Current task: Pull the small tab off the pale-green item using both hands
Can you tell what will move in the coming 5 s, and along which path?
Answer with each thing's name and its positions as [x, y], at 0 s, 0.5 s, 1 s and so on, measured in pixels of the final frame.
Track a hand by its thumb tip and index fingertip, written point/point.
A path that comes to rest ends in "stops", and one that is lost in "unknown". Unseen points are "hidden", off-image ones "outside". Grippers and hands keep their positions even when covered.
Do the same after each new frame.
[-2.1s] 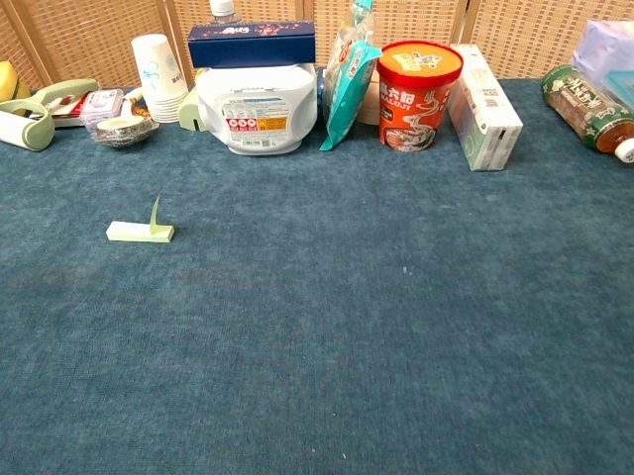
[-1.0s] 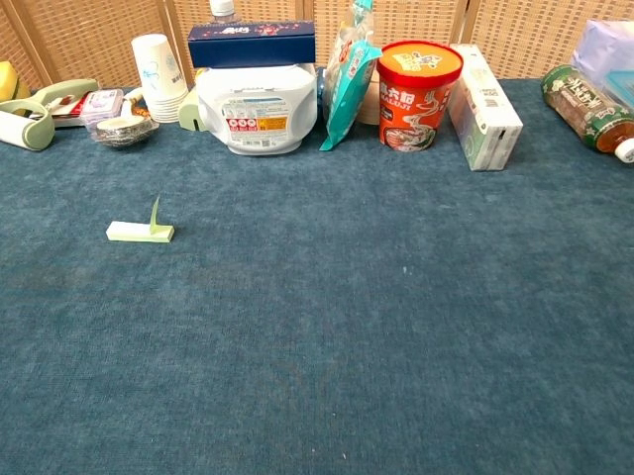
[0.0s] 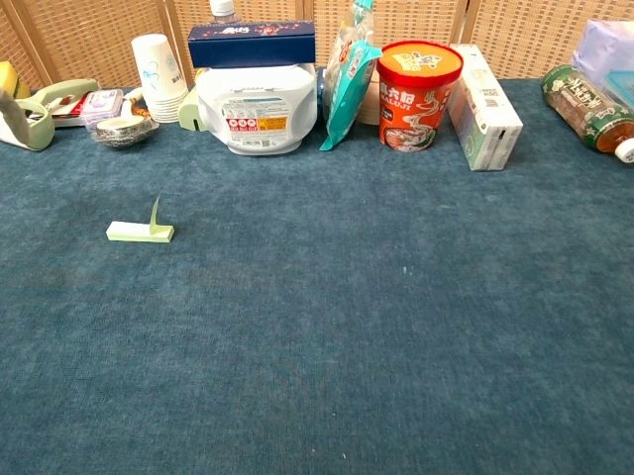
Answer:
left robot hand: [0, 166]/[25, 142] [27, 201]/[55, 175] [73, 226]/[98, 200] [96, 234]/[119, 209] [105, 238]/[127, 215] [109, 241]/[129, 219] [113, 241]/[133, 221] [116, 241]/[132, 223] [118, 239]/[130, 225] [120, 240]/[134, 225] [123, 240]/[137, 225]

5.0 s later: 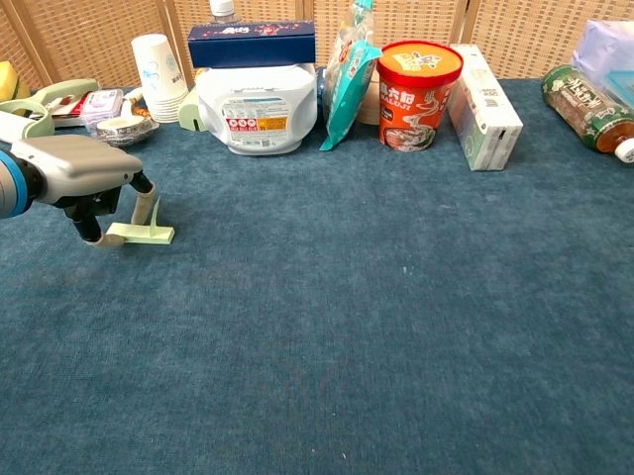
pale-green sticky note pad: [140, 234] [128, 210] [96, 161] [111, 138] [145, 134] [168, 132] [189, 136] [209, 144] [231, 153] [249, 159] [262, 163]
small pale-green paper tab: [156, 219] [145, 202] [113, 149] [124, 123] [160, 122] [184, 122] [205, 128] [227, 138] [249, 147] [266, 154] [276, 157]
left robot hand: [123, 240]/[137, 225] [111, 216]/[124, 198] [78, 166]/[96, 146] [90, 141]/[110, 122] [126, 135]/[144, 119] [148, 132]/[168, 118] [168, 136]/[189, 122] [190, 145]/[210, 131] [212, 152]/[231, 139] [229, 158]/[248, 145] [241, 161]/[260, 147]
right robot hand: outside outside outside [576, 167]/[569, 56] [535, 139]/[525, 45] [515, 152]/[495, 90] [487, 164]/[462, 123] [455, 153]/[432, 121] [398, 153]/[373, 121] [358, 150]/[334, 119] [334, 154]/[309, 124]

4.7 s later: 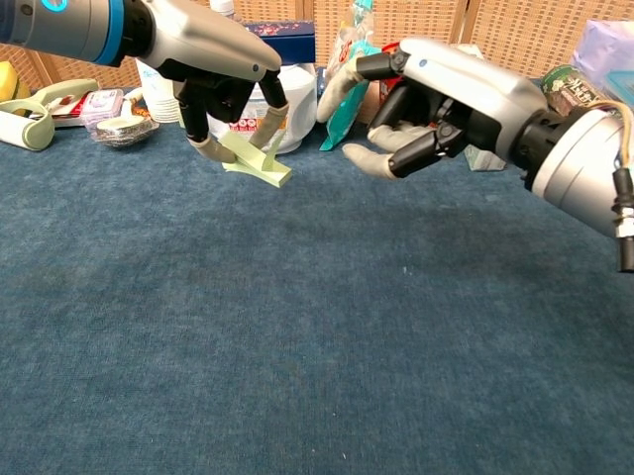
pale-green sticky note pad: [256, 160] [265, 165] [271, 169] [273, 169] [275, 168] [274, 171] [274, 174] [275, 176] [274, 175] [261, 170] [236, 170]
small pale-green paper tab: [272, 155] [278, 158] [286, 162] [294, 163] [297, 161] [296, 164] [298, 166] [299, 168] [298, 164] [299, 156] [313, 160]
left robot hand: [235, 158]/[254, 146] [245, 163]/[265, 148] [252, 166]/[271, 150] [255, 168]/[273, 153] [258, 167]/[276, 153] [257, 169]/[275, 154] [255, 173]/[274, 158] [255, 175]/[274, 161] [255, 176]/[274, 161] [243, 177]/[265, 158] [218, 175]/[238, 157]
right robot hand: [345, 149]/[321, 119] [327, 157]/[301, 127] [314, 164]/[287, 130] [307, 169]/[284, 135] [302, 171]/[283, 144] [300, 171]/[285, 153] [299, 168]/[291, 157] [298, 165]/[296, 160] [298, 160]/[297, 155] [307, 152]/[307, 147] [330, 148]/[329, 142]

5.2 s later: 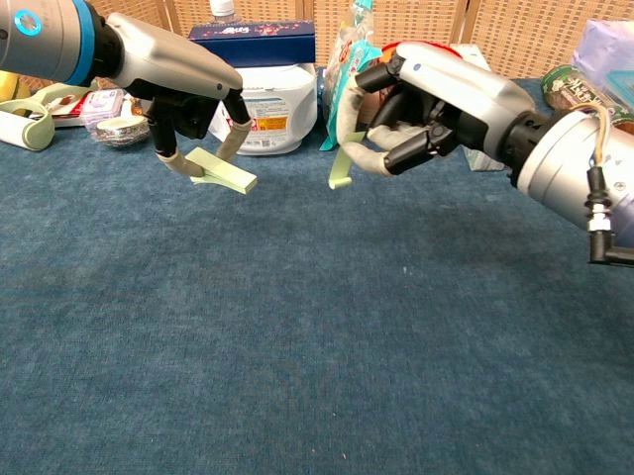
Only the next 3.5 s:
pale-green sticky note pad: [221, 170] [207, 164] [213, 166] [246, 201] [252, 218] stops
small pale-green paper tab: [344, 163] [443, 158] [447, 225] stops
left robot hand: [203, 173]/[222, 157] [189, 167]/[207, 152] [195, 168]/[213, 153] [200, 164]/[239, 140] [147, 145]/[200, 98] [0, 94]/[48, 51] outside outside
right robot hand: [345, 145]/[344, 141] [446, 144]/[436, 137] [493, 141]/[463, 67] [508, 131]/[479, 56] [533, 123]/[504, 46] [580, 110]/[555, 29] outside outside

